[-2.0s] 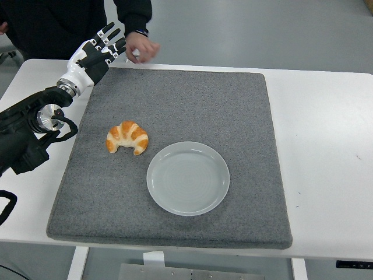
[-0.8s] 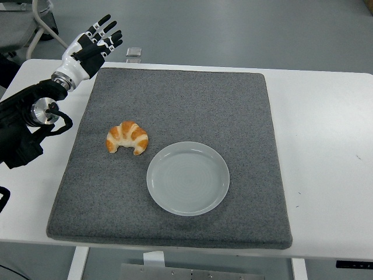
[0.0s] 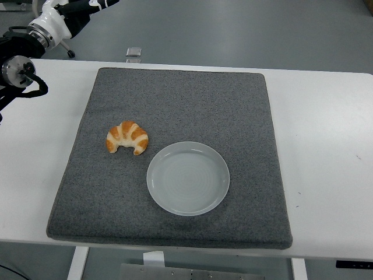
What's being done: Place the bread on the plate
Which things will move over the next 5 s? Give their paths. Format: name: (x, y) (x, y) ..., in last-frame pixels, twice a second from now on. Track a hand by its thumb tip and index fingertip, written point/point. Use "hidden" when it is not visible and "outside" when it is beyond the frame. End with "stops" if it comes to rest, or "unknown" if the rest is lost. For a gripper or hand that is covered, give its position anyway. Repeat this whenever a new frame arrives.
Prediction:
croissant: (127, 136) (127, 136) (127, 136) (127, 136) (127, 136) (127, 136) (129, 122) (129, 100) (102, 74) (99, 27) (156, 31)
black and white robot hand: (119, 0)/(105, 0) (139, 64)/(146, 18) (131, 121)/(155, 77) (124, 146)/(147, 106) (134, 149)/(151, 109) (133, 150)/(149, 116) (133, 133)/(145, 115) (134, 110)/(144, 92) (108, 85)/(115, 65) (107, 40)/(114, 17) (161, 46)/(176, 21)

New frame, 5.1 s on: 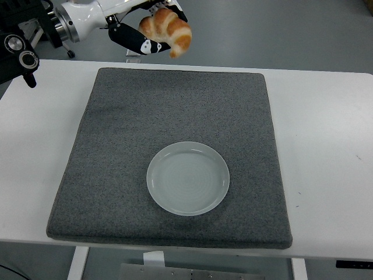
croissant: (166, 32) (201, 122) (195, 155) (185, 165) (183, 165) (184, 166) (188, 167) stops
black and white robot hand: (170, 47)/(187, 22) (202, 133)/(223, 116) (195, 165)/(214, 149) (186, 176)/(204, 160) (185, 175)/(201, 159) (185, 176)/(201, 160) (188, 180)/(207, 159) (186, 186)/(213, 144) (193, 168)/(217, 118) (182, 85)/(189, 32) (142, 37)/(134, 6)

